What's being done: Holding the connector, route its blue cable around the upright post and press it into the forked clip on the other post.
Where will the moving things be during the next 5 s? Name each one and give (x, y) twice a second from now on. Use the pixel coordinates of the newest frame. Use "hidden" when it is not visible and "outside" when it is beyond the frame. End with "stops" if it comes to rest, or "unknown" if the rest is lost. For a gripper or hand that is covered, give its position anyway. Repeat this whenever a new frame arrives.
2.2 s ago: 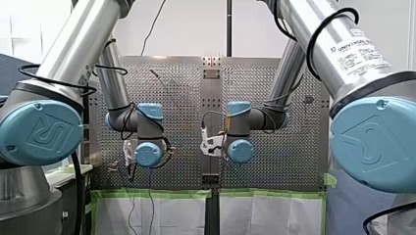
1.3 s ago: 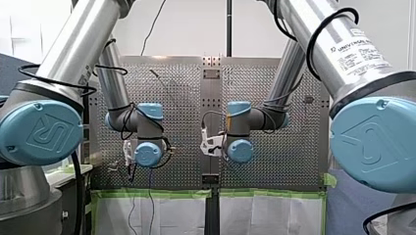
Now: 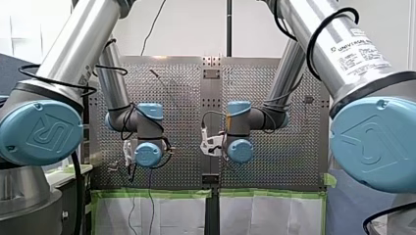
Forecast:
blue cable with connector: (151, 182) (153, 185) (150, 188) (155, 180) (155, 171) (155, 163) (148, 153) (146, 143) (143, 134) (137, 129) (135, 127)
robot's left gripper: (163, 143) (161, 153) (161, 155) (165, 146) (163, 133) (161, 117) (154, 103) (150, 83) (144, 61) (141, 50) (137, 53)
robot's right gripper: (223, 138) (215, 151) (216, 165) (214, 154) (217, 133) (217, 109) (216, 89) (211, 80) (207, 70) (206, 60) (203, 54)

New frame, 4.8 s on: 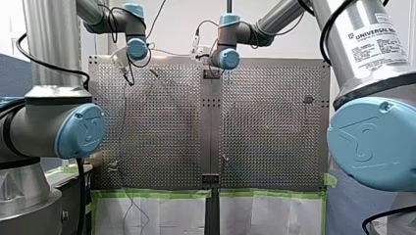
blue cable with connector: (133, 126) (136, 129) (137, 133) (138, 137) (141, 142) (148, 145) (154, 149) (156, 151) (155, 153) (161, 150) (167, 148)
robot's left gripper: (139, 51) (133, 56) (132, 67) (135, 81) (137, 90) (143, 90) stops
robot's right gripper: (204, 56) (202, 53) (203, 62) (204, 70) (208, 82) (209, 93) (212, 102) (217, 112) (224, 128) (229, 150) (239, 170)

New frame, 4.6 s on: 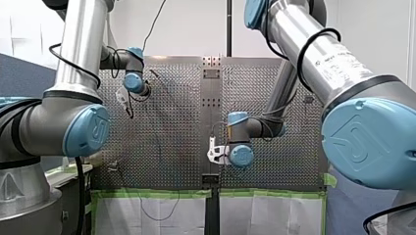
blue cable with connector: (163, 149) (168, 147) (174, 145) (181, 144) (184, 144) (181, 145) (179, 145) (175, 144) stops
robot's right gripper: (230, 153) (242, 172) (256, 185) (262, 197) (265, 215) (263, 203) (263, 187) (259, 167) (259, 157) (262, 161) (263, 162)

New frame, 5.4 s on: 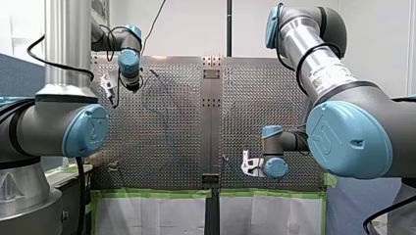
robot's left gripper: (132, 87) (129, 60) (133, 31) (148, 45) (148, 54) (141, 54) (139, 54) (140, 54) (152, 58) (160, 75) (173, 86)

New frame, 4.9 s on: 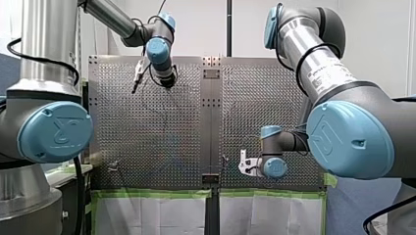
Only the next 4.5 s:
robot's left gripper: (170, 84) (179, 83) (168, 84) (162, 85) (166, 87) (159, 89) (160, 83) (160, 90) (160, 90) (161, 104)

